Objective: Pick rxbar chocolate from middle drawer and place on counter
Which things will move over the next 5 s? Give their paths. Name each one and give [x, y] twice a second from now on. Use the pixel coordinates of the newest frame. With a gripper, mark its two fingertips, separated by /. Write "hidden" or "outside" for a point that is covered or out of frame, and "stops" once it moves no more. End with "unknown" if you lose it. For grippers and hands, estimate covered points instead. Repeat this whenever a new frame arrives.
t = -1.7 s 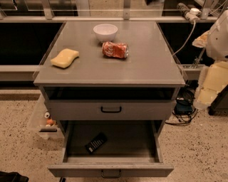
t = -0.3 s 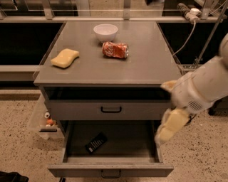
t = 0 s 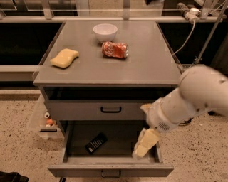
robot gripper with yellow fingers: [135, 156]/[141, 107] [130, 158]/[139, 111] [121, 159]/[132, 117] [110, 155]/[125, 120] [107, 151]/[123, 120] [107, 151]/[122, 121] [103, 150]/[120, 123] [99, 150]/[117, 126] [98, 150]/[116, 127] [97, 151]/[118, 125] [93, 150]/[114, 123]

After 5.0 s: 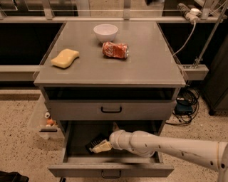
robot gripper with yellow fingers: [93, 150]/[114, 123] [90, 150]/[111, 124] [84, 153]/[104, 125] [75, 156]/[95, 128] [76, 157]/[95, 128] [87, 157]/[105, 129] [88, 157]/[106, 129] [84, 157]/[102, 130] [77, 156]/[95, 130] [77, 158]/[95, 131] [79, 156]/[97, 129]

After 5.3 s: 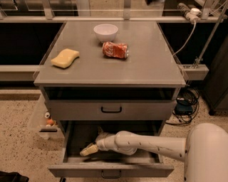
black rxbar chocolate bar: [96, 143] [96, 143] [96, 143] [97, 142] [99, 140] [99, 139] [100, 139] [104, 141] [108, 144] [123, 145] [137, 141]
robot gripper with yellow fingers: [81, 154]/[99, 127] [84, 155]/[102, 128] [87, 155]/[104, 129] [89, 151]/[104, 130] [90, 146]/[103, 130] [91, 145]/[103, 130] [91, 143]/[102, 132] [96, 146]/[106, 135] [100, 148]/[110, 139] [114, 148]/[124, 142] [128, 143]/[132, 140]

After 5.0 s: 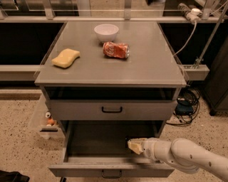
black rxbar chocolate bar: [137, 141] [138, 135] [138, 127] [134, 114] [147, 108] [157, 92] [166, 76] [144, 61] [119, 55] [113, 57] [113, 59]
robot gripper with yellow fingers: [128, 143]/[132, 140] [128, 137]/[132, 134] [126, 131]/[129, 126] [121, 118]/[125, 112] [134, 111]/[138, 105] [147, 95]/[150, 89] [160, 79]/[162, 74] [140, 63]/[141, 58] [116, 56]/[118, 52] [110, 58]/[111, 54] [110, 61]/[111, 56]

